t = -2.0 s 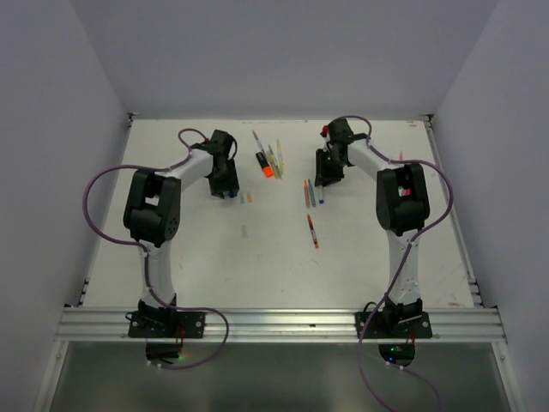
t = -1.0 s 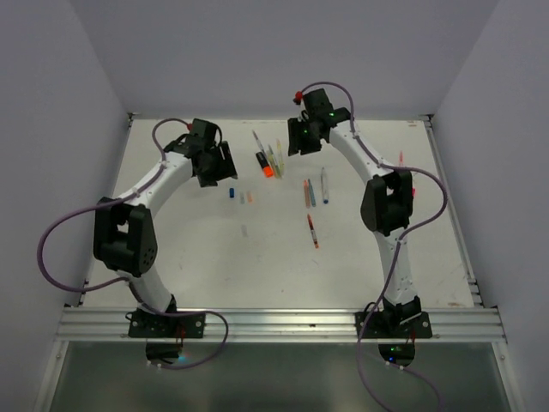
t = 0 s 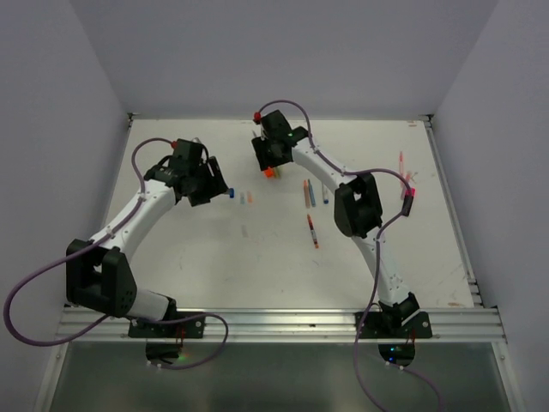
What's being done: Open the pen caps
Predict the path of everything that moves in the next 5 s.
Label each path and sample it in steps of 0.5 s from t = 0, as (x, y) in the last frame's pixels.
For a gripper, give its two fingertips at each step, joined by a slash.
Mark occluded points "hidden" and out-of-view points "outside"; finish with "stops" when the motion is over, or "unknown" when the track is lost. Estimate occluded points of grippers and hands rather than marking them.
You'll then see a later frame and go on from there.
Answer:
black highlighter with orange tip: hidden hidden hidden hidden hidden (262, 161) (269, 186) (270, 194) stops
orange highlighter cap: (268, 172) (268, 172) (269, 174) (268, 174) (267, 174) hidden (279, 205) stops
robot's left gripper: (210, 200)/(228, 191) (209, 201)/(227, 193) (209, 202)/(227, 193) (209, 202)/(227, 194) (209, 202)/(227, 194) (212, 191)/(229, 181) (233, 179)/(246, 169) (258, 188)/(273, 180) (259, 187)/(274, 178) (264, 185)/(272, 181) (277, 177)/(278, 176)
robot's right gripper: (262, 169)/(274, 164) (260, 172)/(271, 168) (262, 175)/(271, 171) (262, 175)/(270, 172) (262, 175)/(268, 173) (265, 179)/(271, 177) (274, 198)/(280, 196) (278, 212)/(284, 210) (278, 209)/(284, 206) stops

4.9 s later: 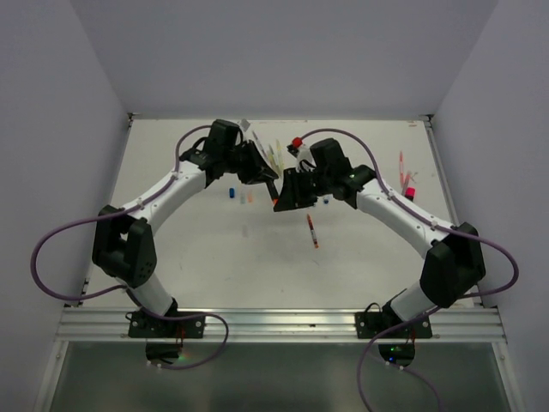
black highlighter with orange tip: (272, 191) (277, 197) (279, 200) (279, 201) (280, 201) (282, 200) (282, 184) (278, 180) (275, 176) (271, 162) (277, 153)
orange highlighter cap: (277, 205) (280, 210) (281, 214) (281, 216) (282, 219) (284, 218) (282, 201) (277, 198) (274, 194) (270, 182) (272, 188)
robot's left gripper: (275, 178)/(276, 177) (284, 182)/(285, 181) (287, 179)/(288, 178) (289, 177)/(289, 176) (286, 176)/(290, 170) (250, 165)/(262, 155) (266, 201)/(275, 196) (280, 199)/(287, 196) (283, 194)/(284, 193) (280, 181)/(280, 180) (278, 184)/(280, 183)
robot's right gripper: (276, 208)/(281, 207) (275, 194)/(281, 195) (275, 193)/(282, 194) (276, 194)/(282, 194) (274, 193)/(275, 193) (281, 200)/(282, 200) (280, 184)/(282, 185) (276, 180)/(277, 181) (273, 175)/(274, 176) (270, 160)/(270, 161) (272, 154)/(273, 155)

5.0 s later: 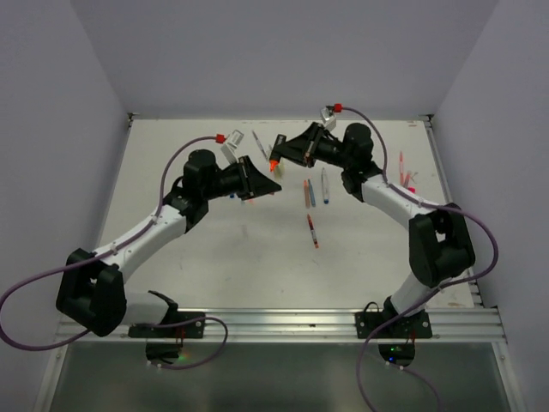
black highlighter with orange tip: (277, 153) (300, 134) (340, 174) (342, 189) (338, 191) stops
orange highlighter cap: (272, 189) (253, 211) (223, 203) (217, 198) stops
robot's left gripper: (278, 188)/(281, 187) (256, 209)/(259, 208) (219, 203)/(223, 202) (216, 197)/(220, 196) (218, 197)/(222, 196) (214, 197)/(223, 194) (208, 199)/(224, 193) (203, 186)/(220, 179) stops
robot's right gripper: (275, 149)/(276, 151) (299, 130)/(301, 131) (341, 178)/(343, 179) (340, 189)/(343, 190) (336, 188)/(338, 189) (331, 191)/(340, 192) (328, 171)/(343, 173) (298, 140)/(311, 139) (285, 152)/(294, 151) (277, 153)/(285, 152) (279, 159)/(284, 159)

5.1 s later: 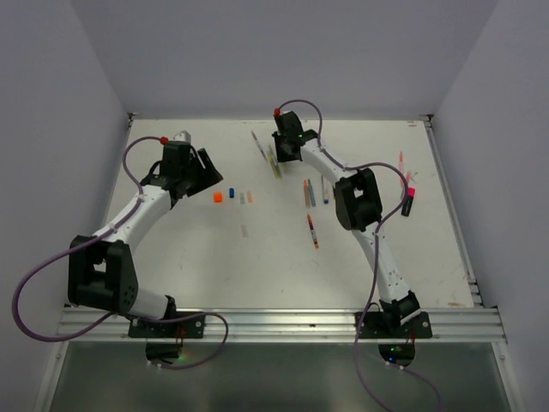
thin yellow pen: (281, 156) (285, 155) (292, 140) (284, 164) (282, 160) (284, 158) (285, 159) (278, 162) (277, 150) (304, 119) (316, 187)
translucent yellow pen cap: (284, 169) (287, 168) (295, 156) (289, 183) (286, 179) (286, 179) (286, 179) (279, 182) (274, 177) hidden hidden
robot's left gripper: (205, 185)/(221, 177) (209, 186)/(224, 178) (236, 180)/(248, 174) (279, 182)/(288, 177) (291, 190)/(298, 186) (295, 188)/(295, 188) (296, 190)/(296, 190) (289, 191)/(290, 191) (282, 183)/(282, 183) (285, 215)/(285, 215) (260, 248)/(260, 248)
robot's right gripper: (280, 159)/(284, 159) (285, 158)/(286, 157) (293, 141)/(295, 142) (285, 168)/(286, 169) (283, 164)/(284, 164) (284, 165)/(285, 165) (277, 167)/(279, 169) (272, 167)/(273, 168) (265, 159)/(265, 160) (297, 121)/(298, 122) (304, 190)/(306, 191)

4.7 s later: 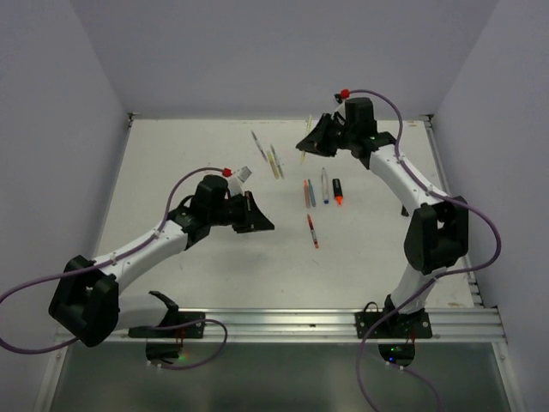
thin yellow pen: (306, 139) (324, 231) (334, 274) (326, 276) (321, 279) stops
robot's left gripper: (272, 227)/(273, 227) (253, 262)/(253, 262) (245, 280)/(246, 280) (248, 280)/(249, 280) (248, 281)/(252, 280) (248, 281)/(256, 280) (236, 281)/(250, 279) (237, 269)/(252, 267) (242, 253)/(258, 252) (241, 258)/(257, 257) (241, 257)/(257, 256)
robot's right gripper: (298, 147)/(299, 148) (319, 240)/(321, 240) (329, 284)/(331, 285) (323, 287)/(325, 287) (317, 287)/(323, 288) (314, 285)/(321, 286) (314, 265)/(326, 265) (278, 193)/(290, 191) (275, 165)/(282, 163) (277, 160)/(282, 159) (277, 165)/(282, 163)

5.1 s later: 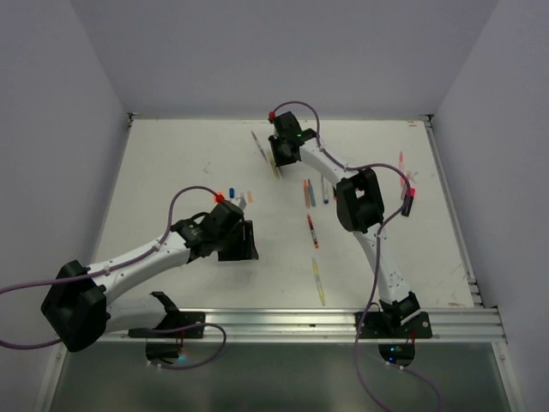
thin grey-green pen: (276, 161) (279, 159) (289, 147) (295, 146) (298, 200) (298, 207) (295, 210) (291, 210) (288, 209) (288, 213) (288, 214)
robot's left gripper: (241, 257)/(257, 256) (241, 257)/(257, 256) (246, 249)/(262, 247) (248, 214)/(262, 208) (269, 191)/(279, 185) (274, 196)/(283, 187) (276, 197)/(285, 189) (281, 193)/(286, 189) (284, 188)/(284, 188) stops
robot's right gripper: (277, 164)/(282, 163) (280, 162)/(282, 162) (289, 158)/(290, 157) (298, 150)/(300, 150) (301, 207)/(303, 206) (301, 213)/(303, 213) (297, 214)/(299, 214) (294, 217)/(296, 216) (291, 216)/(292, 215) (283, 208)/(287, 207) (281, 216)/(282, 216)

